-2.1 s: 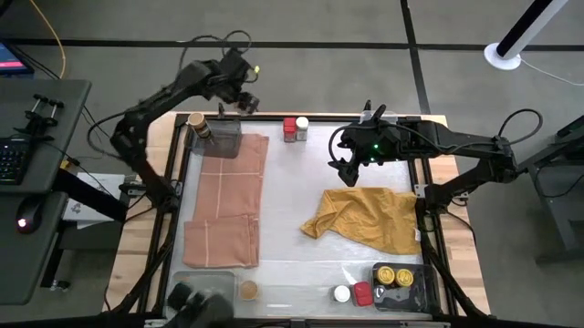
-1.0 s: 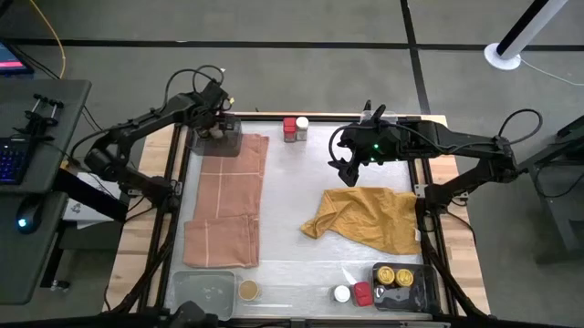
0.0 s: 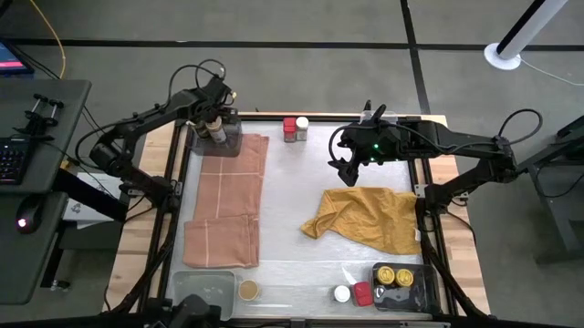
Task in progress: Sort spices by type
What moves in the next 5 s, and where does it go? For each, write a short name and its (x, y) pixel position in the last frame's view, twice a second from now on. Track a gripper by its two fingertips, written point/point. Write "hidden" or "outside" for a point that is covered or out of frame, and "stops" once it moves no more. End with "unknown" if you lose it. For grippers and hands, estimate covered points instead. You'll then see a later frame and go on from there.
robot's left gripper: (208, 114)/(224, 116) (218, 123)/(230, 127) (222, 135)/(223, 136) (219, 129)/(219, 129) (218, 126)/(218, 126) (235, 136)/(235, 136) (270, 176)/(269, 180) (277, 223)/(270, 245) (252, 250)/(250, 274) (253, 263)/(242, 293) (250, 265)/(247, 295)
robot's right gripper: (328, 163)/(337, 146) (328, 162)/(337, 145) (328, 156)/(338, 139) (328, 153)/(339, 137) (328, 153)/(339, 137) (328, 153)/(338, 137) (325, 179)/(333, 166) (349, 222)/(352, 202) (352, 227)/(356, 207) (347, 221)/(353, 201) (347, 220)/(353, 200)

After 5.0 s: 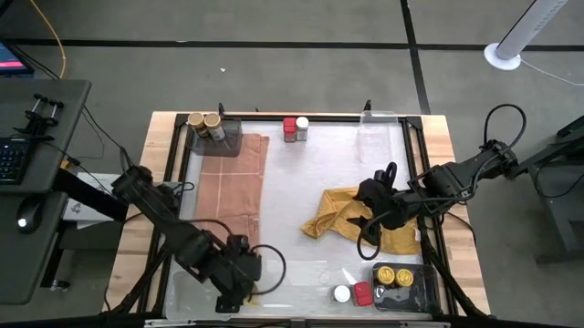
spice jar with wooden lid: (249, 291) hidden hidden hidden hidden hidden hidden hidden (224, 120) (229, 126) (231, 126)
robot's left gripper: (250, 265)/(247, 295) (254, 270)/(250, 300) (254, 273)/(248, 302) (254, 276)/(248, 303) (254, 279)/(251, 297) (251, 211)/(257, 226) (217, 111)/(229, 117) (219, 117)/(231, 120) (219, 123)/(231, 125) (220, 121)/(237, 125) (224, 111)/(241, 114)
robot's right gripper: (347, 220)/(353, 200) (348, 220)/(354, 199) (348, 220)/(354, 199) (348, 220)/(354, 199) (348, 219)/(354, 198) (350, 218)/(355, 196) (344, 190)/(356, 174) (342, 171)/(356, 158) stops

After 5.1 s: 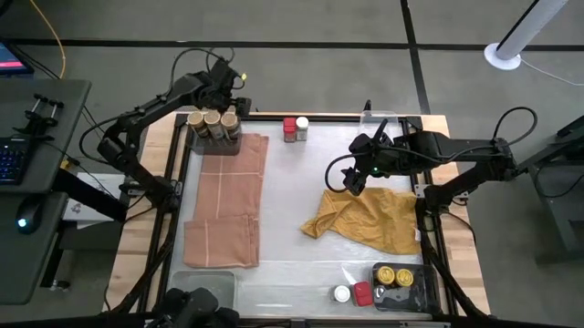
spice jar with white lid: (302, 128) (302, 128) (302, 128) (302, 128) (302, 128) (302, 128) (302, 132) (296, 175) (282, 206) (271, 222) (260, 238)
robot's left gripper: (226, 106)/(243, 109) (258, 105)/(271, 114) (288, 110)/(301, 119) (301, 109)/(310, 116) (307, 119)/(307, 119) (304, 118)/(304, 118) (305, 127)/(305, 127) (297, 181)/(297, 181) (283, 213)/(283, 213) (269, 238)/(269, 238) (266, 239)/(266, 239)
robot's right gripper: (341, 171)/(354, 155) (335, 168)/(347, 153) (325, 164)/(334, 146) (325, 159)/(337, 143) (324, 159)/(337, 143) (325, 159)/(337, 143) (325, 159)/(337, 143) (325, 160)/(336, 143) (322, 190)/(325, 170) (334, 200)/(332, 180) (332, 191)/(334, 175)

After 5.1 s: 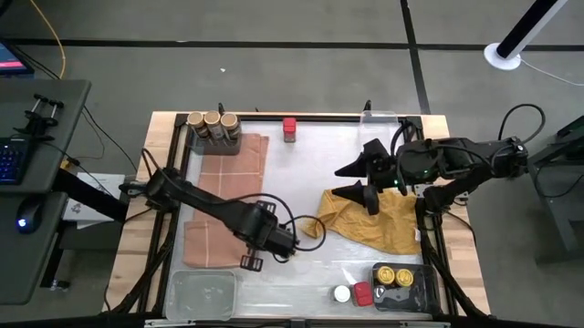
robot's left gripper: (264, 238)/(264, 239) (259, 238)/(263, 254) (262, 225)/(272, 244) (261, 229)/(272, 247) (263, 231)/(273, 249) (266, 235)/(271, 244) (247, 257)/(247, 270) (186, 282)/(185, 295) (186, 280)/(183, 292) (187, 277)/(184, 293) (186, 274)/(181, 292)
robot's right gripper: (332, 191)/(335, 175) (345, 198)/(349, 179) (349, 199)/(353, 179) (348, 199)/(353, 180) stops

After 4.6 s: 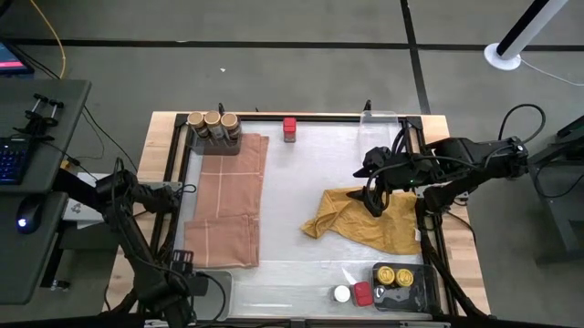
spice jar with white lid: (340, 293) (340, 293) (340, 293) (340, 293) hidden hidden hidden (302, 251) stops
robot's left gripper: (187, 276)/(184, 293) (187, 272)/(182, 291) (239, 234)/(239, 253) (292, 233)/(292, 235) (300, 247)/(300, 247) (286, 256)/(286, 256) (262, 260)/(262, 260) (258, 264)/(258, 264) (262, 257)/(262, 257) stops
robot's right gripper: (347, 194)/(353, 177) (347, 195)/(353, 177) (341, 226)/(342, 208) (349, 289)/(348, 288) (344, 297)/(344, 297) (342, 294)/(342, 294) (314, 265)/(314, 265) (289, 245)/(289, 245) (325, 251)/(325, 251) (315, 257)/(315, 257) (302, 256)/(302, 256)

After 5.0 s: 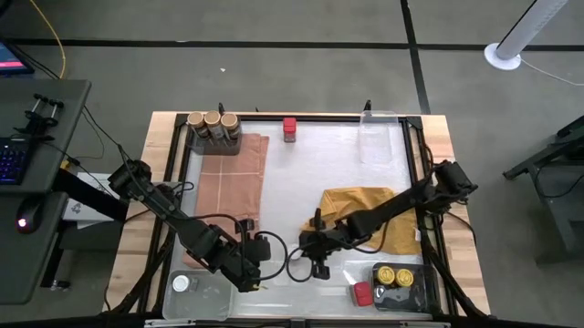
spice jar with white lid: (302, 251) (284, 248) (273, 246) hidden hidden hidden hidden hidden hidden hidden hidden
robot's left gripper: (266, 255)/(266, 255) (266, 255)/(266, 255) (275, 241)/(276, 246) (272, 227)/(279, 247) (271, 233)/(280, 253) (271, 236)/(276, 255) (269, 236)/(271, 247) (210, 269)/(209, 282) (208, 286)/(205, 298) (206, 283)/(203, 295) (207, 277)/(203, 296)
robot's right gripper: (302, 256)/(302, 256) (281, 246)/(281, 246) (311, 229)/(311, 229) (358, 231)/(358, 231) (358, 234)/(358, 234) (357, 233)/(357, 233) (357, 232)/(357, 232) (356, 230)/(356, 230) (354, 225)/(354, 225) stops

